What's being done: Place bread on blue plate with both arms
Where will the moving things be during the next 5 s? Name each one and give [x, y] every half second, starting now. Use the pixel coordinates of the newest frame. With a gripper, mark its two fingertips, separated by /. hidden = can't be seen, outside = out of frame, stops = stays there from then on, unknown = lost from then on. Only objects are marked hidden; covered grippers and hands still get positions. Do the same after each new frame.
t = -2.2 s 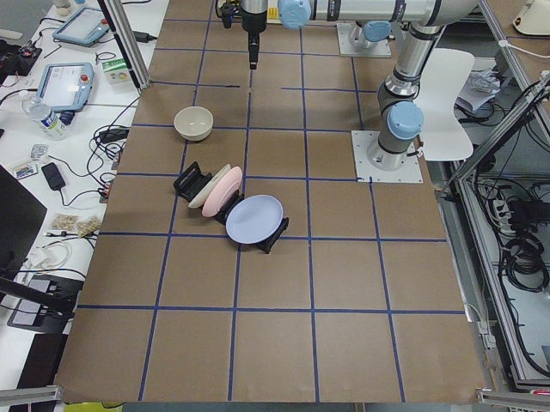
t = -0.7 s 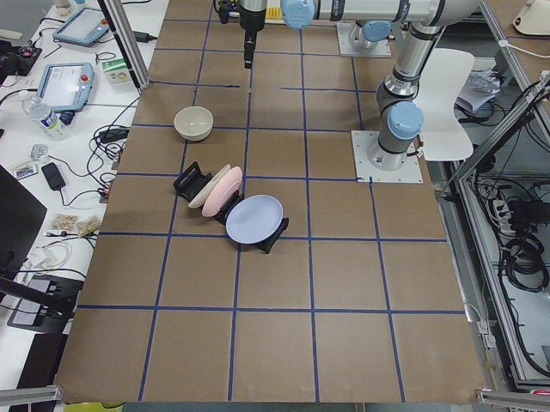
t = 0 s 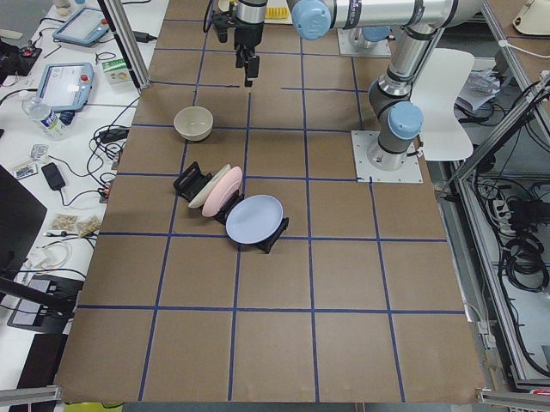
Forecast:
blue plate: [254, 219] [254, 219] [254, 219] [254, 219] [254, 219] [254, 219] [253, 221] [253, 222] [258, 218] [257, 197] [248, 150]
left gripper: [247, 87]/[254, 77] [264, 135]/[272, 126] [281, 183]/[290, 176] [286, 213]/[295, 206] [279, 226]/[287, 218] [272, 238]/[280, 229] [272, 237]/[278, 231] [272, 237]/[276, 233] [278, 231]/[282, 228] [278, 209]/[281, 206] [267, 163]/[271, 160]

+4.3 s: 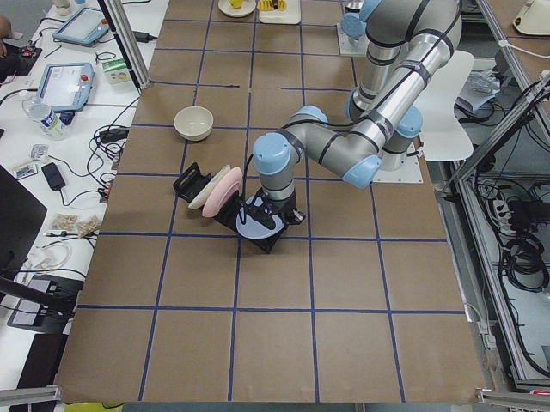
blue plate: [261, 216] [252, 169] [243, 122] [237, 93] [236, 83] [236, 81] [237, 87] stops
yellow ridged bread: [272, 4] hidden hidden hidden hidden hidden [251, 6] [247, 33] [246, 50] [245, 65] [244, 80]
left gripper: [282, 228]/[285, 225] [271, 182]/[275, 178] [261, 135]/[265, 132] [253, 107]/[258, 104] [250, 96]/[254, 93] [246, 93]/[251, 90] [242, 97]/[249, 92] [234, 95]/[238, 89] [236, 90]/[238, 83] [239, 83]/[242, 77] [243, 77]/[245, 70]
right gripper: [275, 9]/[275, 4] outside outside outside outside outside [257, 12]/[257, 7] [251, 38]/[251, 33] [249, 51]/[249, 45] [248, 59]/[248, 53] [246, 68]/[246, 61]

